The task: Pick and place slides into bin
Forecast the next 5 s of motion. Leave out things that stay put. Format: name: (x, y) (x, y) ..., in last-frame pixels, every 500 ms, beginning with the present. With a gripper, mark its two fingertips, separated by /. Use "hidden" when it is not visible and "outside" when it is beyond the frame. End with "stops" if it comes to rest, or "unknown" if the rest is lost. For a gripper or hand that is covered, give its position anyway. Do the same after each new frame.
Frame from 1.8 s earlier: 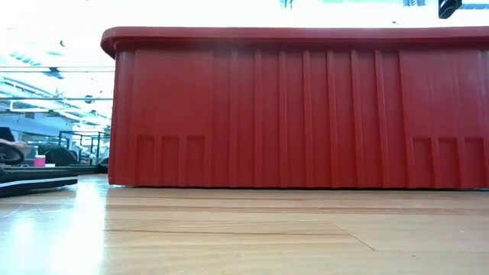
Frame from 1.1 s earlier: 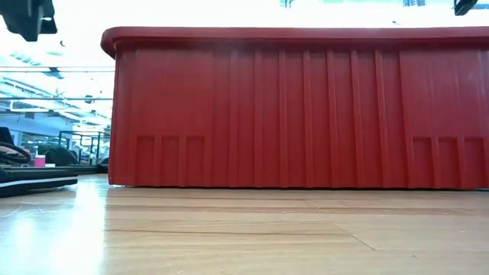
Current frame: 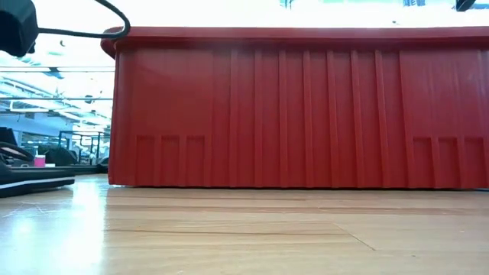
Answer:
black slide with white stripe: (24, 181) (24, 181) (24, 181) (24, 181) (24, 181) (25, 165) (32, 82) hidden hidden hidden hidden

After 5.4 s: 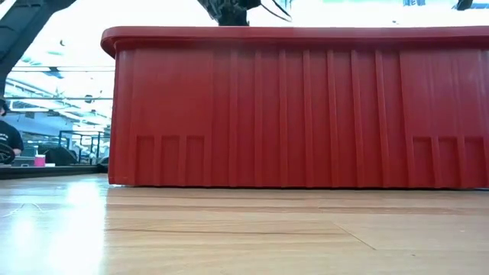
left gripper: (234, 60)/(240, 60) (232, 95)/(238, 95) (237, 103)/(243, 103) (231, 115)/(238, 115) (225, 125)/(231, 125) (223, 126)/(230, 126) (216, 131)/(228, 131) (212, 134)/(229, 134) (215, 131)/(234, 131) (223, 92)/(243, 92) outside

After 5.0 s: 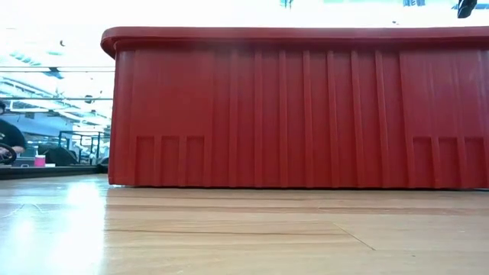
black slide: hidden hidden hidden hidden hidden hidden hidden hidden (5, 141) (37, 5) hidden

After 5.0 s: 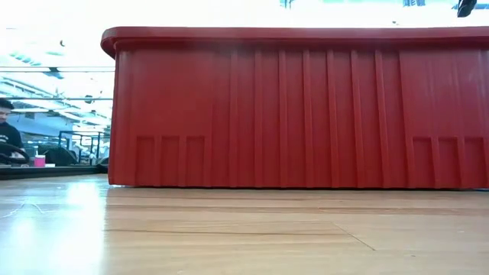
left gripper: outside outside (219, 33)/(225, 31) (206, 88)/(212, 88) (208, 109)/(214, 109) (207, 117)/(213, 117) (202, 127)/(214, 127) (199, 125)/(218, 125) (203, 110)/(223, 110) (205, 92)/(225, 92) outside

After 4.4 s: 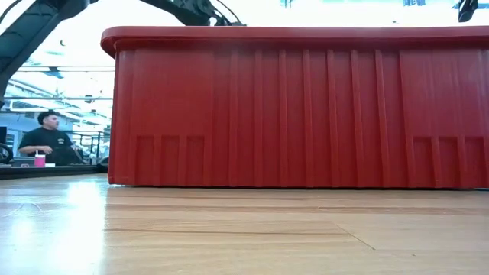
left gripper: (205, 92)/(225, 92) outside outside (202, 31)/(208, 31) (132, 11)/(135, 11) (97, 24)/(102, 25) (101, 39)/(107, 40) (106, 54)/(111, 54) (107, 57)/(112, 57) (105, 53)/(111, 53) (104, 54)/(110, 55)
right gripper: (459, 21)/(466, 22) outside outside (447, 29)/(455, 30) (455, 24)/(461, 25) (464, 27)/(471, 28) (463, 44)/(469, 44) (461, 61)/(468, 61) (459, 65)/(466, 65) (455, 61)/(462, 61) (454, 60)/(461, 60)

